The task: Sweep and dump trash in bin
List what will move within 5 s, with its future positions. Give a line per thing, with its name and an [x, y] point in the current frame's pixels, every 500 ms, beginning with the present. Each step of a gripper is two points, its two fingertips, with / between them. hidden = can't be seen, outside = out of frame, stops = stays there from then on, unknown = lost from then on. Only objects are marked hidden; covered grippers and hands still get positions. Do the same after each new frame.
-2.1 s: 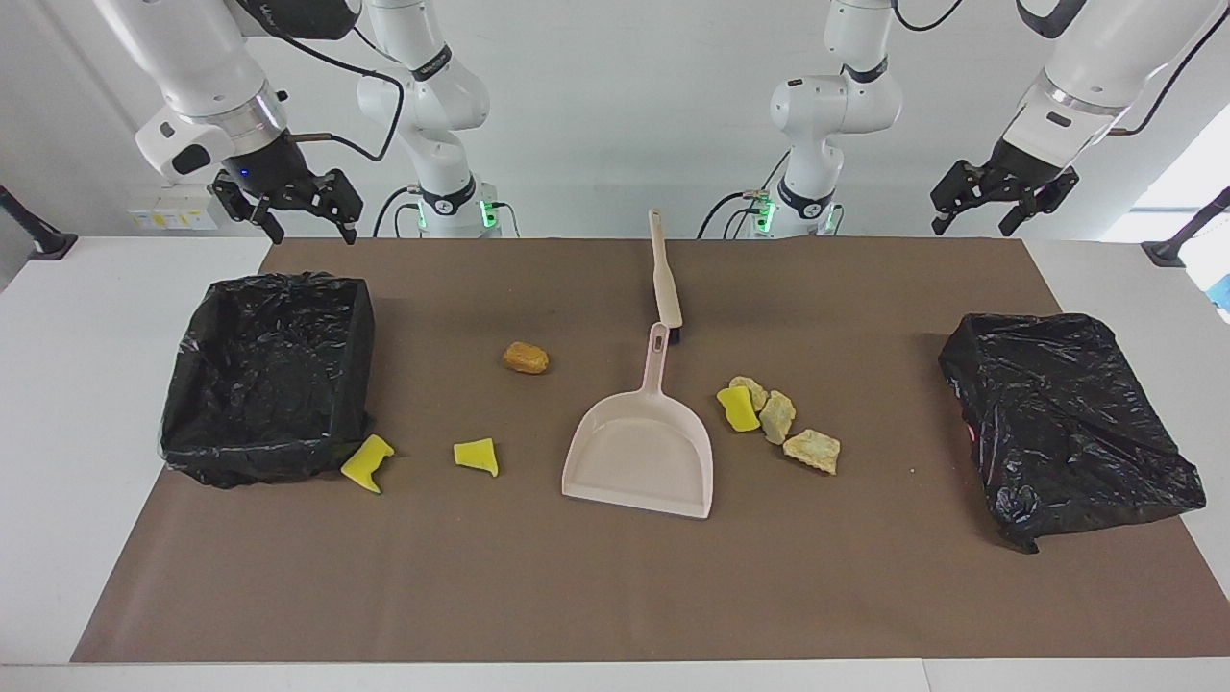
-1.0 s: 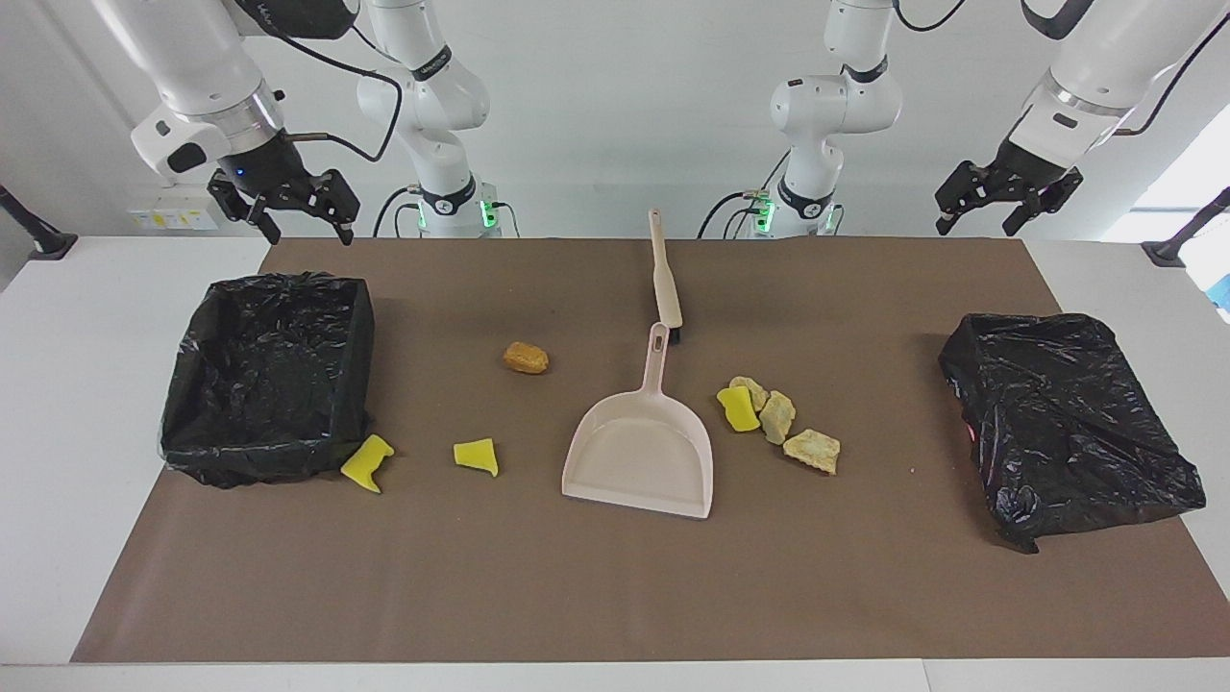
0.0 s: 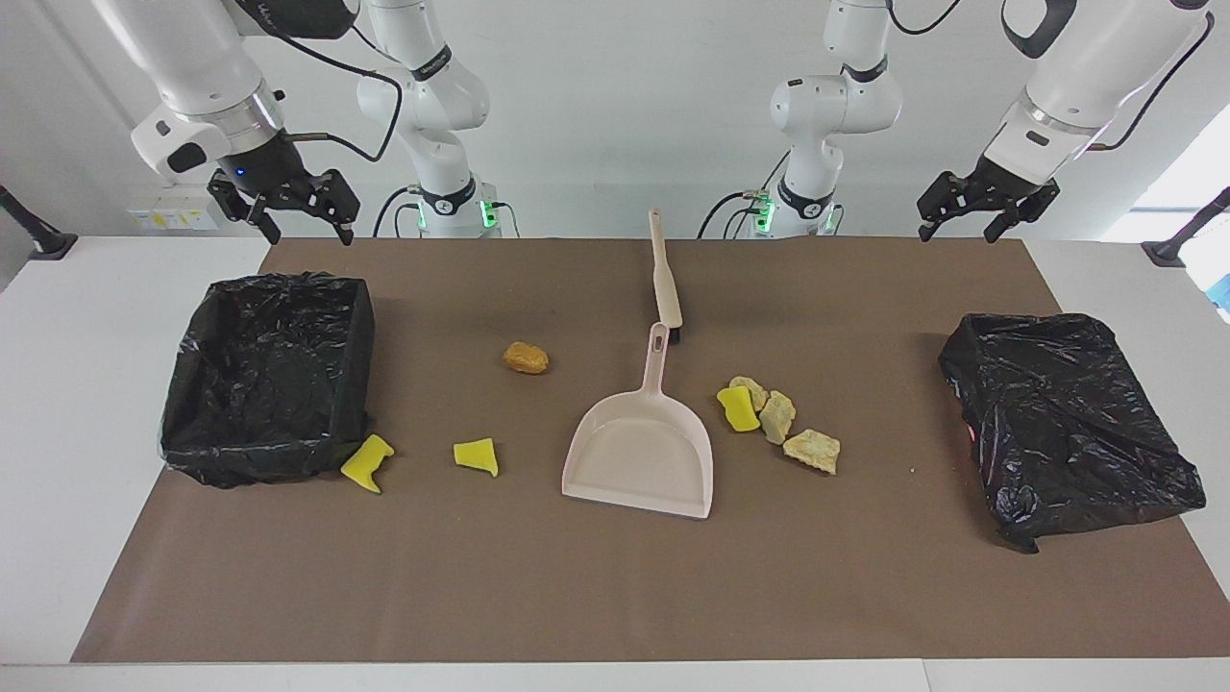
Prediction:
robot's left gripper: [930, 236]/[991, 237] [911, 242]/[971, 243] [857, 246]/[915, 249] [798, 244]/[854, 243] [780, 244]/[836, 245] [761, 269]/[819, 274] [744, 306]/[804, 313] [700, 344]/[760, 353] [682, 333]/[740, 343] [666, 283]/[718, 288] [655, 247]/[702, 250]
robot's right gripper: [280, 240]/[346, 241] [280, 240]/[346, 241] [280, 240]/[346, 241] [280, 240]/[347, 241] [283, 236]/[349, 237] [292, 246]/[358, 246] [346, 308]/[412, 303] [346, 321]/[412, 316] [348, 321]/[413, 317] [357, 318]/[421, 313] [373, 312]/[434, 306]

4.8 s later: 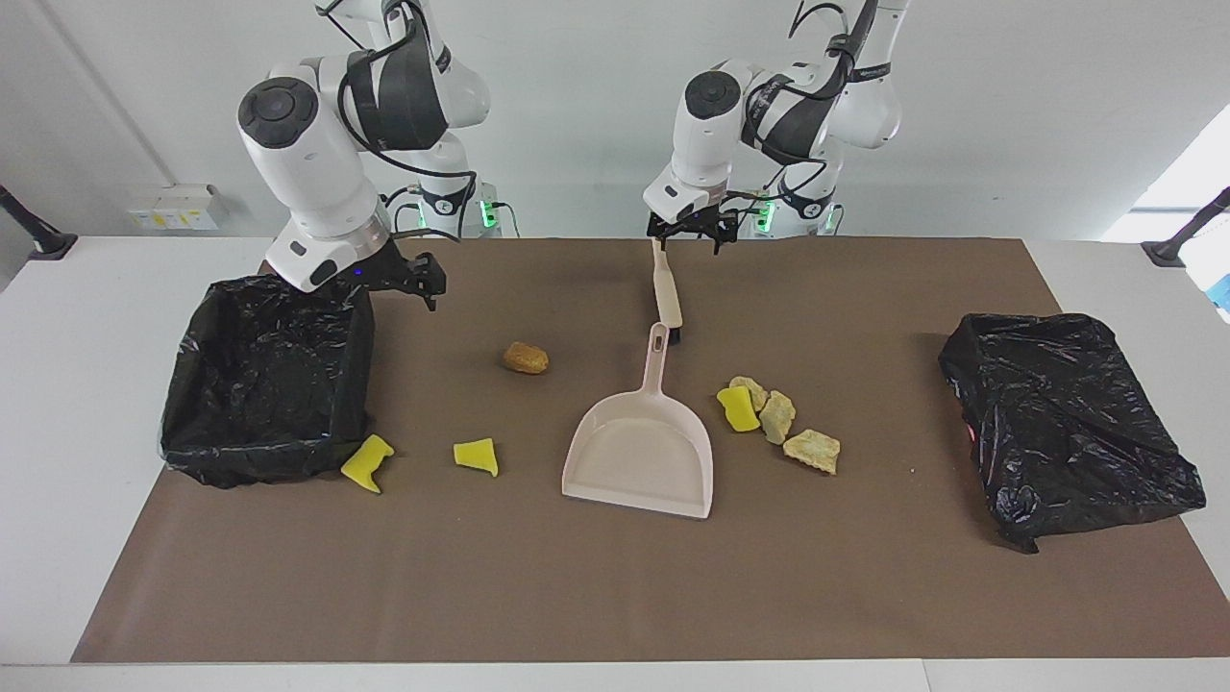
beige hand brush: [665, 283] [665, 283] [665, 283] [665, 283] [665, 283] [659, 283] [728, 285] [810, 312] [881, 363] [899, 397] [896, 413]
robot's left gripper: [665, 250]/[714, 253] [643, 245]/[687, 247] [633, 244]/[676, 248] [631, 247]/[673, 249] [636, 246]/[671, 248] [653, 250]/[666, 251] [701, 237]/[715, 237] [794, 252]/[809, 252] [878, 306]/[895, 308] [897, 345]/[914, 348] [894, 358]/[911, 361]
robot's right gripper: [368, 312]/[430, 307] [375, 311]/[437, 305] [375, 311]/[437, 306] [375, 311]/[437, 306] [375, 311]/[437, 306] [375, 311]/[437, 306] [382, 316]/[444, 312] [467, 342]/[525, 343] [581, 366]/[634, 372] [626, 364]/[676, 372] [638, 370]/[655, 372]

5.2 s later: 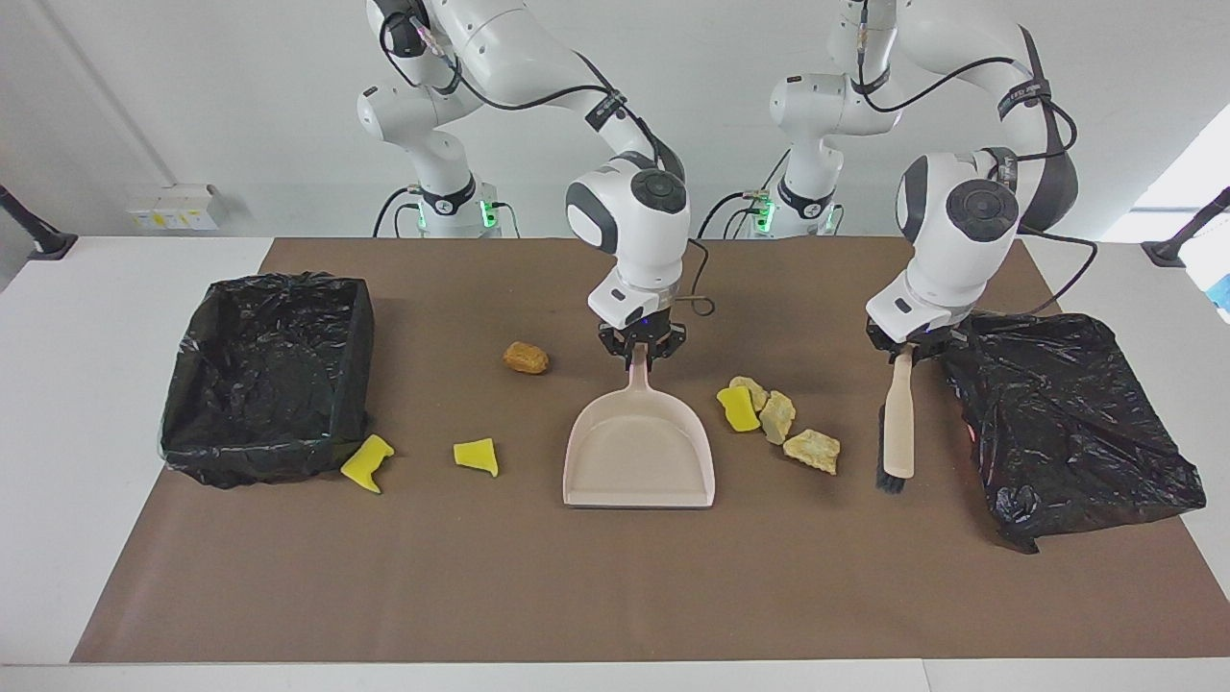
beige dustpan: [638, 438] [616, 420] [590, 404] [583, 402] [592, 400] [598, 395] stops
beige hand brush: [898, 415] [909, 428] [891, 426] [852, 412] [807, 394] [758, 378] [700, 361] [712, 347] [750, 336] [722, 321] [689, 323]
yellow sponge piece: [738, 408] [738, 408] [738, 408] [737, 407] [726, 396] [694, 370] [666, 352] stops
small rounded bread piece: [748, 392] [748, 392] [748, 392] [748, 390] [745, 383] [722, 369] [690, 363] hidden [682, 392] stops
pale bread chunk: [776, 415] [776, 415] [776, 415] [776, 414] [764, 408] [722, 395] [666, 384] [641, 378] stops
wedge-shaped bread chunk: [813, 450] [813, 450] [813, 450] [803, 447] [776, 439] [727, 425] [652, 413] [611, 408] stops
robot's left gripper: [896, 361]/[913, 363] [898, 373]/[915, 374] [876, 373]/[892, 374] [837, 360]/[852, 361] [797, 340]/[812, 341] [748, 327]/[762, 327] [684, 314]/[697, 315] [672, 300]/[686, 302] [738, 277]/[751, 277] [698, 276]/[710, 274] [660, 286]/[672, 284]
robot's right gripper: [630, 368]/[648, 369] [566, 345]/[584, 339] [509, 360]/[519, 346] [511, 383]/[517, 367] [519, 384]/[524, 369] [526, 382]/[530, 367] stops

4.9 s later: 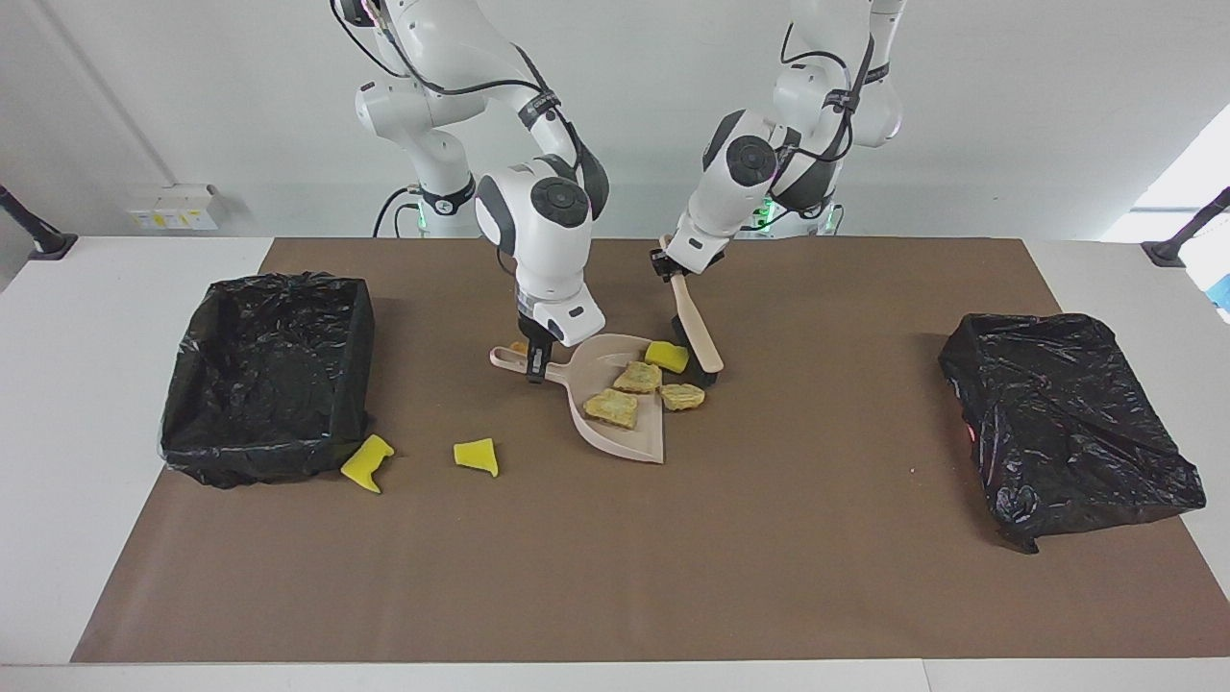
beige dustpan: [602, 392] [602, 392] [602, 392] [602, 392] [602, 392] [603, 394] [604, 399] [605, 405] [559, 415] [470, 421] [367, 396]
beige hand brush: [692, 319] [674, 341] [692, 350] [696, 352] [673, 346] [651, 336] [662, 337] [679, 340] [734, 327] [741, 319] [690, 314]
yellow sponge piece: [665, 356] [646, 369] [653, 372] [651, 368] [635, 361] [619, 358] [620, 362] [624, 368] [584, 375] [500, 379] [400, 354]
small rounded bread piece: [682, 396] [671, 408] [666, 406] [660, 401] [651, 395] [637, 388] [640, 392] [647, 399] [603, 409] [515, 412] [414, 386]
pale bread chunk: [636, 377] [624, 388] [619, 384] [615, 379] [607, 376] [600, 378] [600, 383] [601, 387] [557, 396] [469, 400] [367, 376]
wedge-shaped bread chunk: [611, 408] [610, 412] [609, 412] [609, 411] [609, 411] [611, 413] [611, 418] [611, 424] [561, 435] [468, 441] [365, 418]
robot's left gripper: [666, 280]/[678, 279] [642, 303]/[654, 302] [657, 300]/[670, 298] [679, 316]/[692, 314] [661, 310]/[674, 310] [632, 292]/[646, 292] [637, 293]/[650, 292] [654, 292]/[668, 292] [720, 263]/[735, 262] [729, 271]/[743, 270] [664, 267]/[677, 266]
robot's right gripper: [536, 382]/[539, 367] [536, 382]/[539, 367] [536, 382]/[539, 367] [536, 382]/[539, 368] [536, 383]/[538, 368] [536, 384]/[539, 370] [539, 392]/[543, 378] [537, 394]/[541, 379] [490, 398]/[496, 382] [382, 409]/[391, 393] [282, 388]/[291, 370]

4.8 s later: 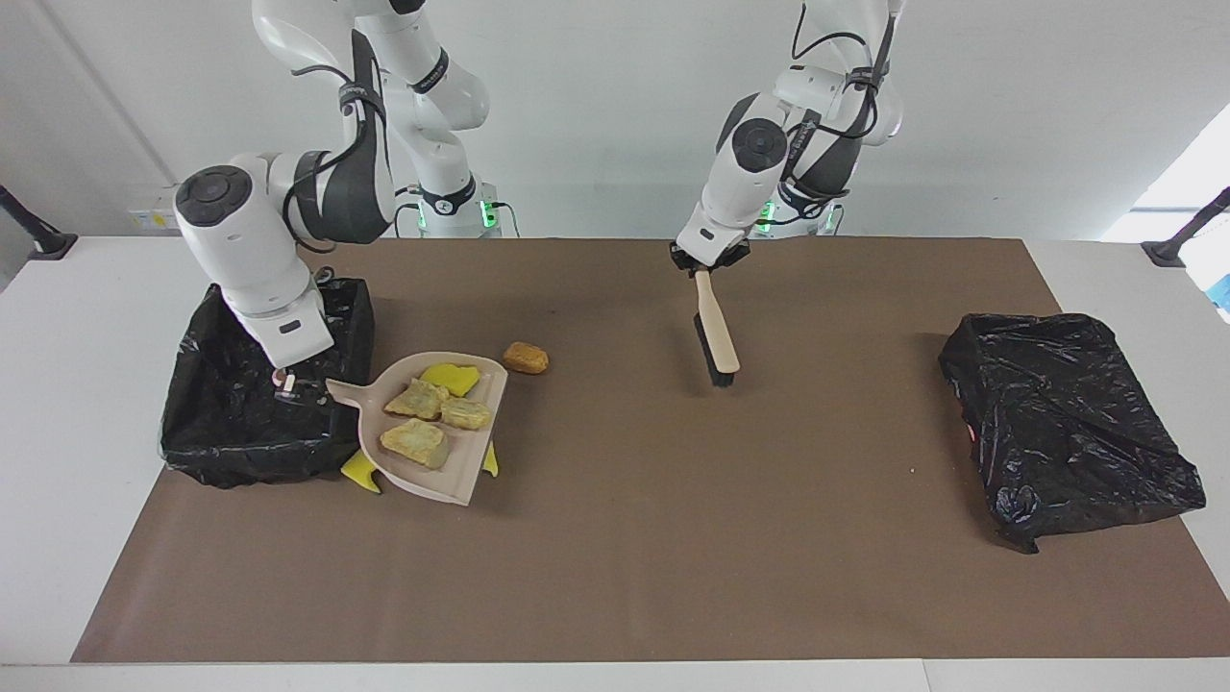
beige dustpan: [419, 421] [312, 369] [228, 326] [204, 331] [178, 312] [155, 304] [146, 304] [162, 307] [266, 326] [377, 361] [486, 400]
beige hand brush: [713, 319] [670, 309] stops
yellow sponge piece: [450, 379] [349, 327] [266, 288] [253, 301] [240, 293] [227, 293] [233, 305] [243, 350] stops
small rounded bread piece: [463, 411] [362, 360] [283, 325] [323, 359] [324, 357] [325, 356] [325, 356] [325, 356] hidden hidden [325, 356]
pale bread chunk: [417, 400] [314, 350] [230, 311] [242, 324] [293, 318] [321, 315] [321, 315] [321, 315] hidden hidden [321, 315]
wedge-shaped bread chunk: [415, 442] [312, 392] [233, 349] [236, 362] [291, 377] [321, 384] [321, 384] [321, 384] hidden hidden [321, 384]
robot's left gripper: [692, 276]/[706, 275] [650, 269]/[663, 267] [644, 266]/[657, 265] [646, 265]/[659, 264] [647, 265]/[660, 264] [647, 267]/[660, 266] [647, 270]/[660, 269] [647, 273]/[663, 271] [637, 273]/[678, 269] [653, 291]/[698, 283] [691, 295]/[738, 286]
robot's right gripper: [330, 404]/[339, 387] [219, 360]/[227, 343] [123, 312]/[131, 295] [113, 312]/[120, 295] [82, 274]/[91, 258] [44, 256]/[54, 239] [41, 254]/[50, 237] [66, 260]/[74, 243] [168, 284]/[180, 269] [322, 292]/[341, 281] [445, 323]/[465, 317]

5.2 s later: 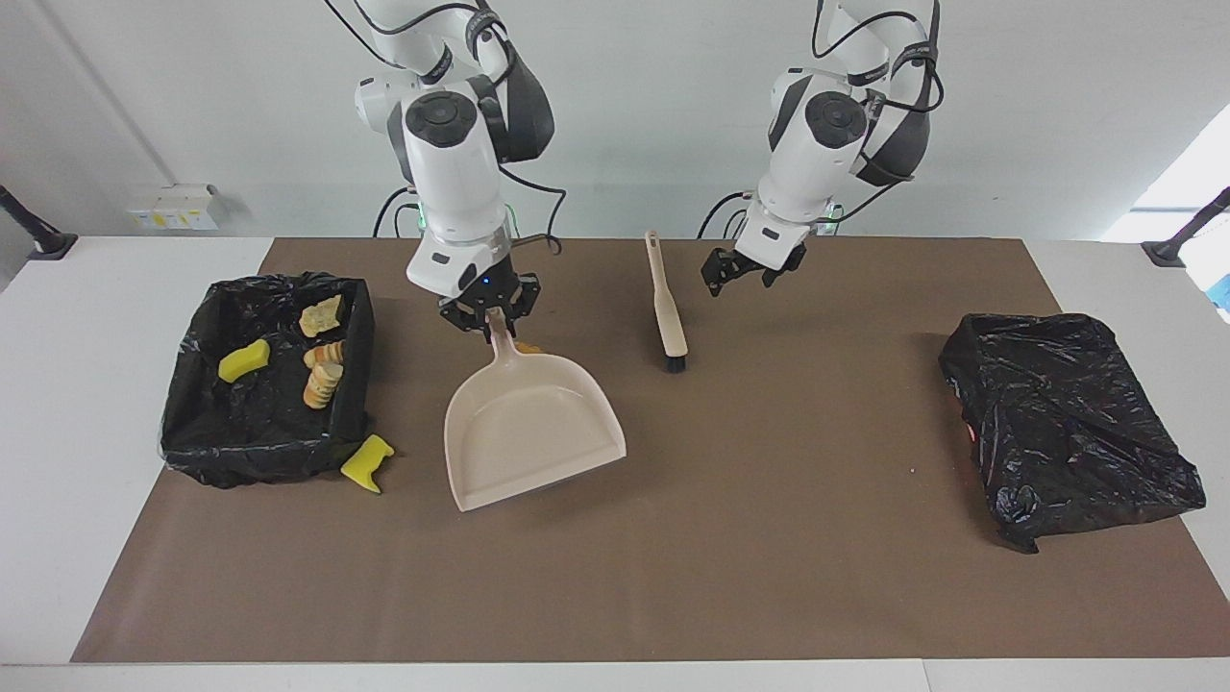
beige dustpan: [527, 417] [618, 447] [663, 473] stops
robot's left gripper: [715, 294]/[763, 285] [778, 307]/[828, 299] [837, 304]/[892, 299] [891, 284]/[951, 282] [916, 292]/[978, 291] [910, 306]/[974, 306] [876, 308]/[942, 311] [877, 308]/[942, 311] [765, 348]/[826, 348] [665, 387]/[723, 389] [638, 383]/[692, 387]
robot's right gripper: [490, 340]/[510, 334] [593, 367]/[612, 365] [644, 399]/[667, 398] [623, 371]/[680, 367] [612, 310]/[667, 308] [624, 267]/[676, 267] [599, 274]/[651, 273] [564, 277]/[618, 274] stops

